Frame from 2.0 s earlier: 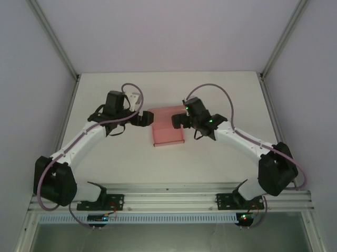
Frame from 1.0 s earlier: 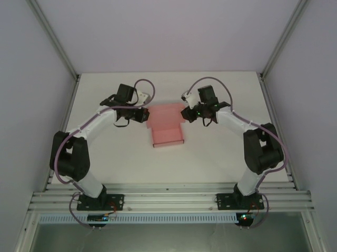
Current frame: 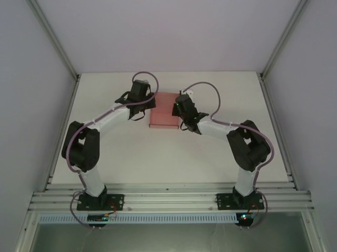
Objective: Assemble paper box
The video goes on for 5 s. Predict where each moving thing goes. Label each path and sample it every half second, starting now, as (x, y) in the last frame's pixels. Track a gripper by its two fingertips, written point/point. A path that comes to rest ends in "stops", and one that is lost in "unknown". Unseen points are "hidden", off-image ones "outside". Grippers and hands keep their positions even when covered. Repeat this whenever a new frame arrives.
pink paper box: (165, 110) (163, 111) (164, 120) (164, 126) (164, 126) (165, 126) (164, 126) (163, 126) (163, 125) (165, 125) (178, 122)
robot's left gripper: (152, 98)/(153, 98) (152, 104)/(152, 104) (147, 118)/(155, 118) (135, 119)/(152, 119) (131, 106)/(148, 102) (142, 118)/(156, 114) (147, 126)/(154, 122) (149, 124)/(149, 123) (149, 123)/(149, 122) (149, 123)/(152, 120) (159, 109)/(172, 120)
robot's right gripper: (178, 101)/(179, 101) (177, 107)/(178, 107) (175, 125)/(177, 124) (172, 125)/(187, 121) (178, 101)/(197, 97) (175, 112)/(191, 111) (177, 123)/(192, 123) (177, 117)/(191, 121) (170, 116)/(181, 122) (169, 119)/(173, 122) (183, 114)/(187, 119)

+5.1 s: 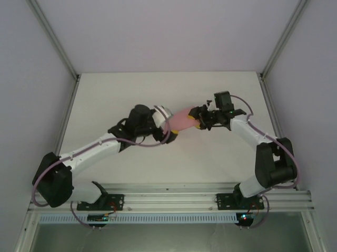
pink paper box: (182, 121) (186, 125) (186, 125) (177, 126) (164, 129) stops
robot's left gripper: (165, 114)/(177, 129) (172, 120)/(179, 138) (174, 123)/(177, 131) (164, 123)/(167, 131) (153, 128)/(155, 134) (154, 128)/(156, 134) (154, 127)/(156, 134) (155, 128)/(157, 134) (155, 126)/(158, 134) (151, 117)/(160, 132) (143, 123)/(149, 128)
robot's right gripper: (187, 114)/(191, 120) (193, 118)/(196, 125) (193, 118)/(196, 126) (198, 106)/(208, 118) (178, 118)/(191, 112) (174, 118)/(182, 112) (178, 118)/(178, 118) stops

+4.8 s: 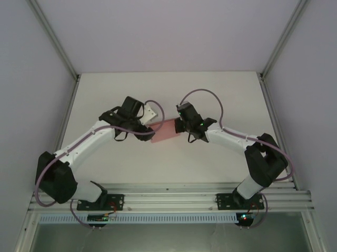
pink paper box: (165, 130) (164, 130) (163, 130) (162, 130) (162, 130) (162, 131) (161, 132) (162, 133) (165, 134) (168, 135) (169, 137)
robot's left gripper: (143, 121)/(152, 131) (144, 124)/(148, 127) (146, 120)/(148, 122) (144, 120)/(148, 122) (144, 121)/(147, 123) (147, 123)/(147, 123) (147, 125)/(147, 125) (148, 125)/(148, 125) (150, 126)/(150, 126) (154, 126)/(154, 126) (151, 129)/(156, 130)
robot's right gripper: (178, 120)/(178, 120) (177, 121)/(177, 121) (176, 121)/(177, 121) (176, 121)/(176, 121) (176, 121)/(176, 121) (176, 123)/(177, 123) (176, 127)/(176, 127) (177, 128)/(177, 128) (178, 129)/(178, 129) (170, 121)/(188, 119) (178, 125)/(191, 126)

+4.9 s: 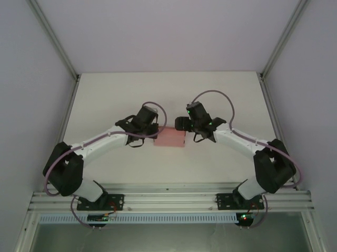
robot's left gripper: (154, 127)/(156, 127) (141, 132)/(159, 139) (140, 122)/(156, 120) (153, 132)/(156, 132) (155, 129)/(157, 129) (157, 128)/(159, 128) (155, 125)/(162, 126) (140, 109)/(156, 109) (104, 111)/(121, 103) (105, 117)/(121, 110) (105, 118)/(121, 112)
robot's right gripper: (177, 121)/(191, 121) (178, 126)/(190, 128) (176, 126)/(187, 128) (177, 127)/(184, 127) (179, 129)/(182, 128) (182, 128)/(184, 127) (181, 124)/(187, 123) (180, 114)/(192, 113) (169, 132)/(173, 114) (170, 142)/(170, 125) (170, 138)/(170, 133)

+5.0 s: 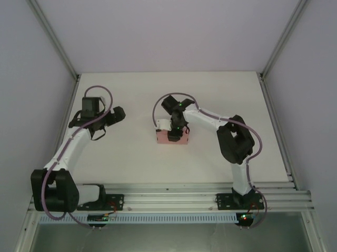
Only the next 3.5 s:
pink paper box: (172, 134) hidden (170, 120) (170, 123) stops
robot's left gripper: (104, 118)/(121, 111) (104, 119)/(120, 112) (103, 119)/(120, 112) (103, 119)/(119, 112) (100, 117)/(117, 111) (96, 129)/(114, 127) (95, 120)/(114, 120) (91, 116)/(109, 114)
robot's right gripper: (170, 137)/(170, 132) (169, 113)/(169, 106) (168, 117)/(167, 111) (169, 134)/(169, 116) (175, 113)/(187, 95) (217, 119)/(236, 118) (220, 121)/(237, 121) (221, 119)/(239, 119)

